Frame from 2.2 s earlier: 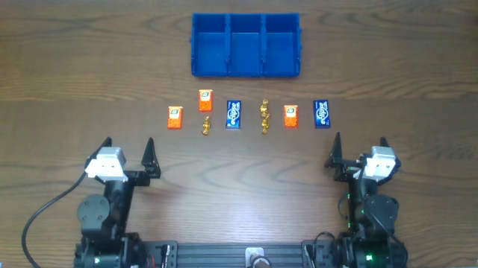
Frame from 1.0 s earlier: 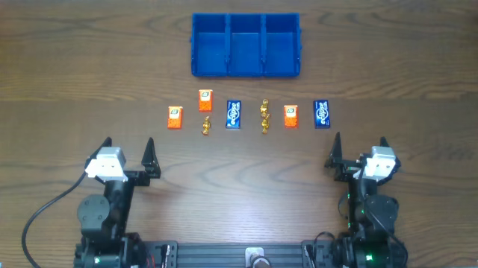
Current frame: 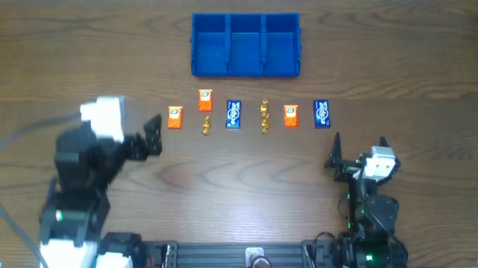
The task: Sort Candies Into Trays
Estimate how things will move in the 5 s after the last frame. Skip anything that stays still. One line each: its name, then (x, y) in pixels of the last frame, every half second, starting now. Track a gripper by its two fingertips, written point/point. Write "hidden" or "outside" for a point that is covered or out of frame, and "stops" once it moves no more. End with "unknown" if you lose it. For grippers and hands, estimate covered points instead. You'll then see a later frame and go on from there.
orange Tic Tac box: (175, 117) (175, 117) (175, 117) (175, 117) (175, 117) (174, 118) hidden hidden (210, 51) (211, 60) hidden
robot's left gripper: (124, 110)/(165, 117) (161, 92)/(194, 95) (163, 109)/(194, 112) (164, 109)/(195, 112) (167, 111)/(194, 112) (176, 112)/(186, 111) (198, 26)/(211, 26) (208, 32)/(220, 32) (197, 32)/(231, 31) (189, 57)/(227, 55) (197, 96)/(228, 94)

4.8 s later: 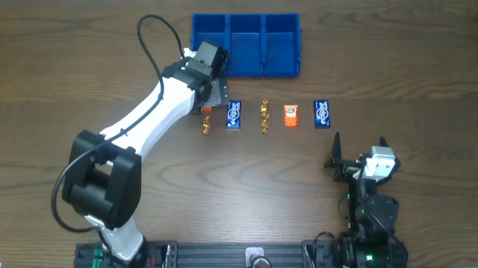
orange Tic Tac box: (205, 100) (205, 100) hidden hidden hidden hidden (210, 59) stops
robot's left gripper: (191, 91)/(224, 89) (196, 96)/(225, 95) (208, 97)/(216, 97) (210, 17)/(222, 17) (209, 36)/(220, 35) (208, 39)/(219, 39) (197, 35)/(232, 36) (286, 87)/(323, 90) (287, 109)/(319, 111) (288, 112)/(306, 113) (294, 99)/(303, 99)

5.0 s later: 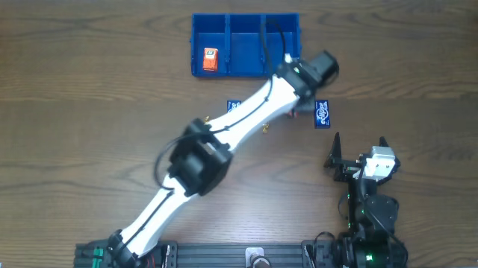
orange Tic Tac box: (292, 107) (205, 28) (209, 42) (208, 48) (208, 60) stops
robot's left gripper: (294, 99)/(303, 99) (203, 15)/(215, 13) (209, 32)/(220, 33) (208, 37)/(219, 38) (201, 35)/(226, 36) (204, 32)/(240, 32) (174, 100)/(211, 97) (104, 138)/(141, 130) (118, 131)/(158, 137) stops

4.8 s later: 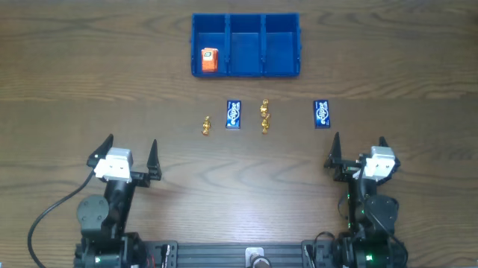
blue Eclipse gum pack: (322, 114) (322, 114) (322, 114) (322, 114) (322, 114) (320, 111) (288, 42) (252, 43) (243, 45) (240, 53) (239, 57)
robot's right gripper: (339, 134)/(380, 137) (343, 127)/(386, 131) (331, 67)/(373, 69) (307, 107)/(341, 106) (305, 113)/(335, 114) (314, 113)/(323, 114) (275, 25)/(287, 24) (246, 31)/(257, 30) (240, 32)/(250, 32) (239, 31)/(255, 32) (233, 54)/(269, 52)

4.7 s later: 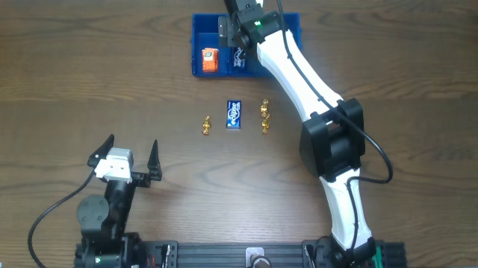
blue Eclipse gum pack: (234, 115) (234, 115) (234, 115) (235, 115) (245, 87) (251, 42) (247, 46) (249, 51) hidden (255, 57) (255, 57)
robot's right gripper: (230, 31)/(265, 31) (219, 80)/(257, 78) (218, 115)/(251, 116) (226, 116)/(243, 117) (235, 93)/(244, 93) (245, 11)/(256, 11) (241, 28)/(251, 28) (229, 33)/(264, 30) (193, 99)/(228, 93) (195, 120)/(227, 118) (197, 123)/(221, 123)

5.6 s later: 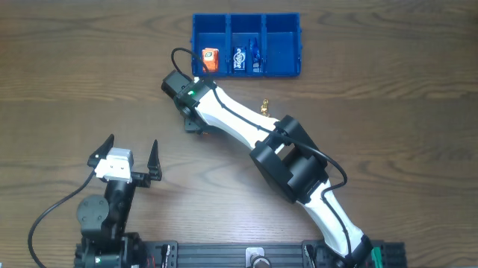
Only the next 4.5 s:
gold-wrapped candy: (206, 125) hidden hidden hidden hidden hidden hidden (283, 37) stops
robot's right gripper: (201, 126)/(217, 126) (211, 122)/(215, 121) (282, 25)/(287, 25) (282, 19)/(286, 20) (277, 19)/(292, 21) (265, 42)/(300, 42) (249, 107)/(284, 107) (251, 124)/(283, 126) (256, 123)/(276, 125) (261, 123)/(267, 124)

